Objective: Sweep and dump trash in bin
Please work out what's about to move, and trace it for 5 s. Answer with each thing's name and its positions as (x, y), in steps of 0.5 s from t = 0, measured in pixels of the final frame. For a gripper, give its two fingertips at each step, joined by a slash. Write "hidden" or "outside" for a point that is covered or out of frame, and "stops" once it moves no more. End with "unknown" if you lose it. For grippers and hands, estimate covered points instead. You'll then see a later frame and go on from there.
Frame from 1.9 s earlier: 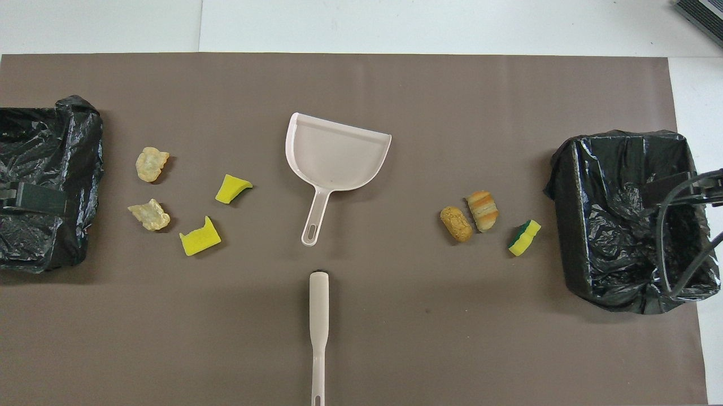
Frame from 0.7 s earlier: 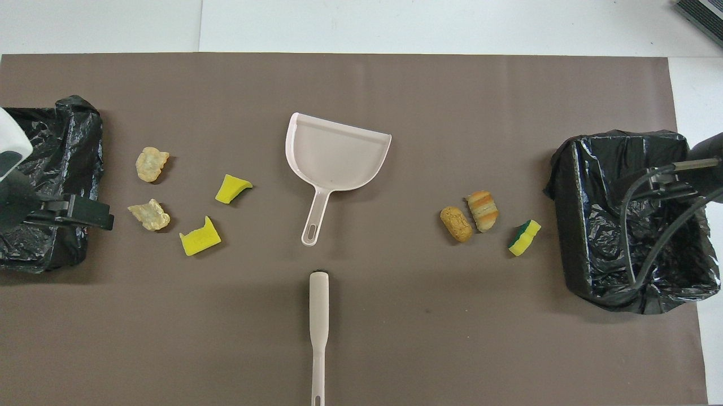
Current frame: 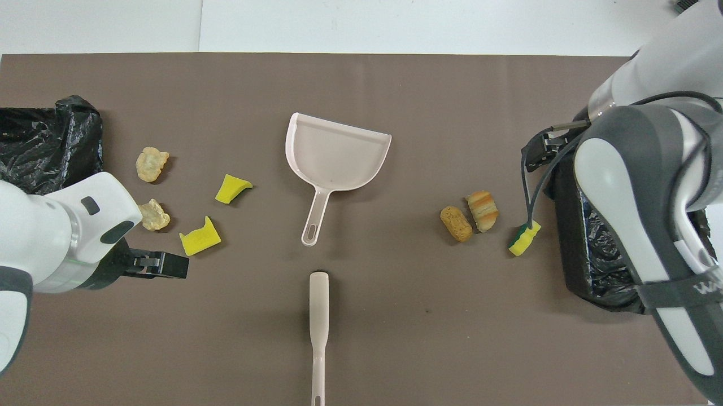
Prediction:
beige hand brush: (319, 335) (319, 335) (319, 335) (319, 335) (319, 335) (318, 336) (316, 337) (296, 334) (203, 293) (122, 249) (106, 224)
robot's left gripper: (180, 269)/(122, 267) (235, 292)/(181, 290) (294, 330)/(244, 329) (324, 361)/(278, 361) (338, 365)/(295, 364) (334, 365)/(300, 364) (320, 368)/(308, 368) (310, 366)/(298, 366) (224, 322)/(211, 325) (107, 284)/(94, 286) (107, 248)/(94, 250)
robot's right gripper: (580, 159)/(529, 165) (517, 151)/(470, 153) (496, 151)/(451, 153) (493, 158)/(449, 160) (493, 161)/(449, 162) (493, 161)/(449, 163) (493, 161)/(449, 163) (478, 163)/(434, 162) (438, 171)/(394, 164) (369, 208)/(328, 197) (342, 220)/(302, 212)

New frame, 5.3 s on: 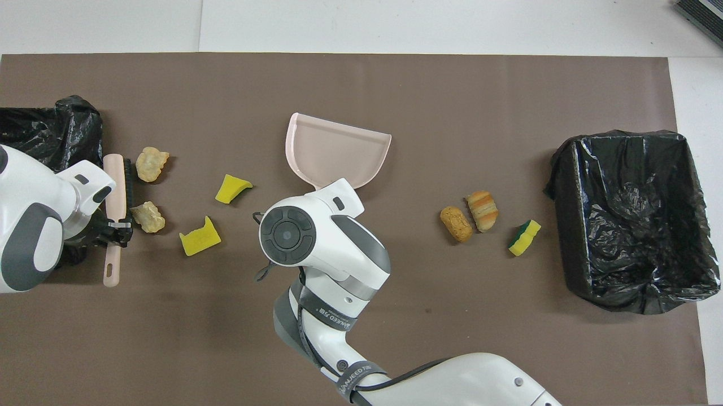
beige dustpan: (336, 160) (336, 150) (334, 146) (326, 157) (326, 179) (335, 213) (338, 217) stops
beige hand brush: (115, 214) (163, 225) (174, 218) (159, 187) (160, 182) (178, 200) (238, 224) (252, 236) (215, 259) (224, 298) (253, 295)
small yellow sponge piece: (233, 188) (233, 188) (233, 188) (233, 188) (233, 188) (233, 188) (276, 199) (311, 207) (319, 209) stops
large yellow sponge piece: (200, 238) (201, 238) (219, 239) (220, 240) (220, 240) (220, 240) (241, 258) (248, 264) (250, 262) (250, 262) (260, 251)
rounded pale bread scrap: (151, 164) (179, 159) (182, 167) (181, 168) (185, 172) (195, 178) (254, 201) (286, 219) (293, 227) stops
pointed pale bread scrap: (147, 215) (188, 217) (213, 220) (215, 217) (216, 215) (218, 215) (263, 237) (285, 253) stops
robot's left gripper: (121, 241)/(108, 243) (168, 251)/(156, 252) (180, 248)/(167, 249) (148, 206)/(135, 208) (163, 206)/(151, 206) (183, 226)/(171, 227) (242, 248)/(231, 249) (282, 271)/(271, 272) (215, 274)/(202, 277) (234, 319)/(223, 327) (278, 310)/(268, 317)
robot's right gripper: (337, 217)/(309, 211) (337, 205)/(323, 204) (348, 194)/(334, 198) (364, 191)/(353, 201) (386, 179)/(383, 193) (395, 194)/(397, 207) (398, 196)/(400, 209) stops

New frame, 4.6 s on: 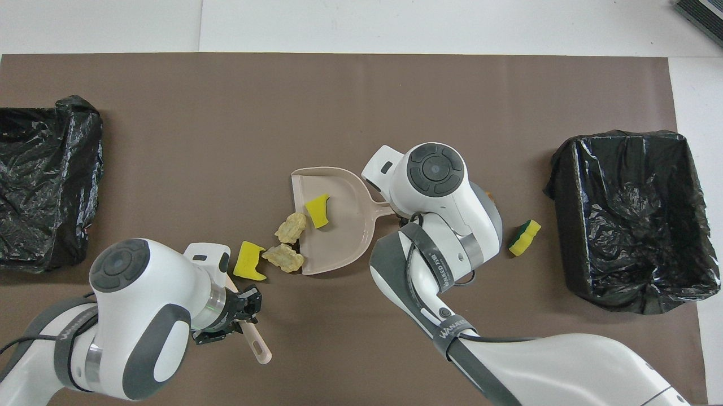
beige dustpan: (338, 218) (338, 220) (339, 220) (351, 226) (357, 229) (355, 229) stops
beige hand brush: (234, 309) (261, 289) (275, 272) (288, 268) (296, 265) (302, 269) (306, 274) (295, 281) (285, 298) (302, 313) (321, 299)
small yellow sponge piece: (317, 211) (317, 213) (319, 213) (347, 221) (361, 226) (366, 227) stops
large yellow sponge piece: (250, 262) (264, 246) (277, 233) (302, 232) (316, 230) (321, 232) (326, 238) (322, 241) (314, 239) (314, 238) (319, 225)
rounded pale bread scrap: (290, 228) (291, 228) (298, 220) (325, 228) (339, 232) (345, 235) (350, 241) (349, 244) (346, 244) (348, 244) (355, 244)
pointed pale bread scrap: (284, 258) (287, 258) (295, 254) (310, 258) (318, 259) (321, 257) (324, 261) (321, 268) (316, 271) (321, 270) (334, 265)
robot's left gripper: (250, 317)/(240, 325) (281, 308)/(270, 314) (292, 292)/(282, 298) (311, 290)/(301, 296) (315, 286)/(305, 292) (322, 290)/(312, 296) (328, 295)/(318, 300) (302, 296)/(291, 301) (298, 321)/(287, 327) (326, 331)/(316, 339) (339, 313)/(329, 318)
robot's right gripper: (399, 198)/(401, 212) (399, 201)/(402, 214) (400, 200)/(402, 214) (412, 204)/(416, 217) (416, 204)/(420, 217) (414, 203)/(418, 216) stops

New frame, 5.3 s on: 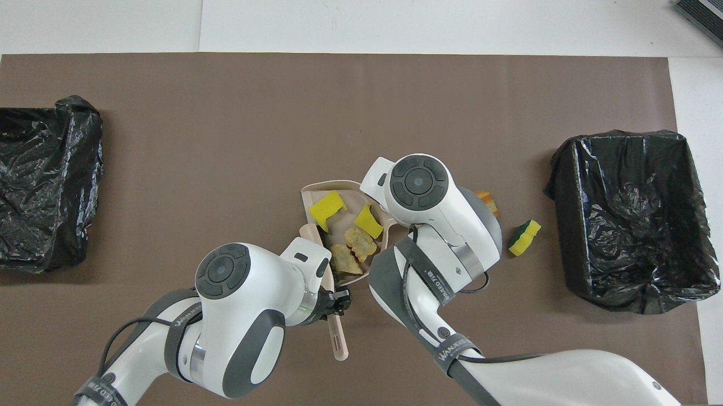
beige dustpan: (351, 230) (351, 227) (373, 197) (450, 162) (574, 176) (661, 198) (681, 224) (702, 236) (702, 233) (699, 224) (625, 187)
beige hand brush: (324, 286) (301, 274) (207, 234) (161, 231) (217, 244) (281, 267) (326, 297) (324, 305) stops
small yellow sponge piece: (368, 221) (367, 219) (391, 190) (469, 159) (591, 173) (677, 193) (685, 216) (672, 227) (645, 227) (628, 235) (628, 235)
large yellow sponge piece: (327, 209) (327, 209) (349, 175) (428, 139) (548, 155) (634, 178) (641, 204) (631, 214) (631, 207) (631, 204) hidden
rounded pale bread scrap: (360, 242) (358, 240) (381, 213) (456, 183) (575, 198) (659, 218) (651, 242) (616, 251) stops
pointed pale bread scrap: (345, 259) (341, 257) (361, 229) (433, 198) (550, 212) (632, 232) (631, 258) (610, 272) stops
robot's left gripper: (340, 308)/(329, 312) (312, 301)/(300, 303) (215, 264)/(202, 265) (159, 262)/(147, 262) (186, 260)/(174, 260) (296, 293)/(284, 294) (338, 326)/(326, 327) (332, 328)/(321, 329) (338, 324)/(306, 325) (303, 275)/(258, 280) (188, 231)/(139, 238)
robot's right gripper: (411, 205)/(414, 218) (411, 203)/(414, 217) (441, 178)/(442, 193) (531, 147)/(532, 164) (668, 153)/(668, 170) outside outside outside outside outside outside

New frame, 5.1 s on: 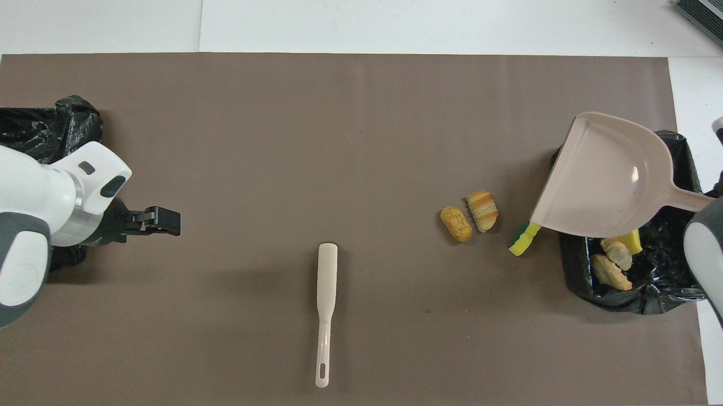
beige dustpan: (612, 180) (519, 142) (431, 132) (372, 126) (348, 124) (344, 131) stops
beige hand brush: (325, 310) (325, 310) (325, 310) (325, 310) (325, 310) (325, 310) hidden hidden (326, 310) (345, 301) (414, 270)
robot's left gripper: (175, 228)/(125, 235) (114, 209)/(56, 217) (102, 222)/(37, 228) (92, 213)/(25, 220) (74, 215)/(8, 220) (69, 215)/(3, 220) (60, 218)/outside (49, 208)/outside stops
robot's right gripper: (712, 197)/(705, 214) (582, 188)/(569, 199) (463, 189)/(448, 193) (370, 189)/(356, 189) (346, 183)/(333, 181) (346, 191)/(307, 187) (336, 265)/(292, 260) (348, 336)/(307, 333) (336, 341)/(324, 340) (333, 337)/(321, 336) (419, 305)/(406, 304)

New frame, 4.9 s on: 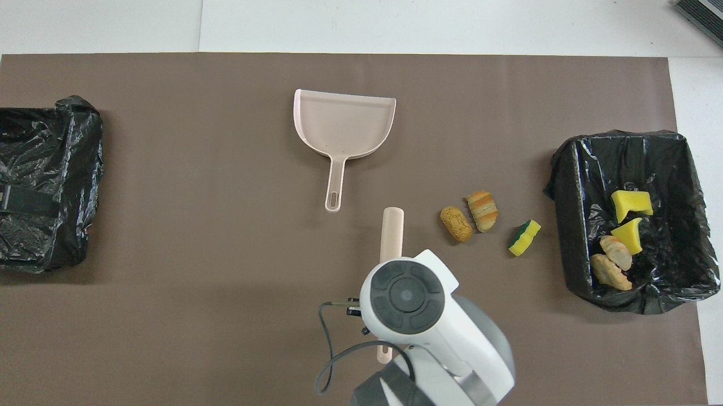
beige dustpan: (343, 132) (343, 132) (343, 132) (343, 132) (343, 132) (343, 132) (343, 132) (341, 133) (323, 147) (316, 194) (322, 229)
beige hand brush: (389, 280) (477, 253) (532, 262) (548, 281) (526, 274) (496, 263) (515, 252) (523, 248) (515, 251) (526, 246) (534, 239)
striped croissant piece: (482, 210) (482, 210) (482, 210) (482, 210) (479, 209) (468, 204) stops
green and yellow sponge piece: (524, 237) hidden hidden (526, 237) (513, 234) (479, 232) (485, 230) (487, 230) (487, 229) (493, 224) (494, 222)
robot's left gripper: (50, 209)/outside (44, 209)/outside (59, 193)/outside (223, 154)/(170, 153) (294, 144)/(251, 145) (348, 170)/(306, 168) (357, 184)/(317, 180) (341, 185)/(327, 184) (306, 199)/(292, 195) (277, 240)/(266, 231) (275, 272)/(264, 262)
robot's right gripper: (388, 316)/(375, 314) (488, 275)/(475, 274) (539, 292)/(525, 290) (557, 317)/(543, 314) (532, 307)/(519, 305) (504, 296)/(490, 295) (534, 286)/(521, 287) (541, 276)/(528, 278) (533, 278)/(521, 281) (545, 273)/(532, 275) (550, 265)/(538, 267)

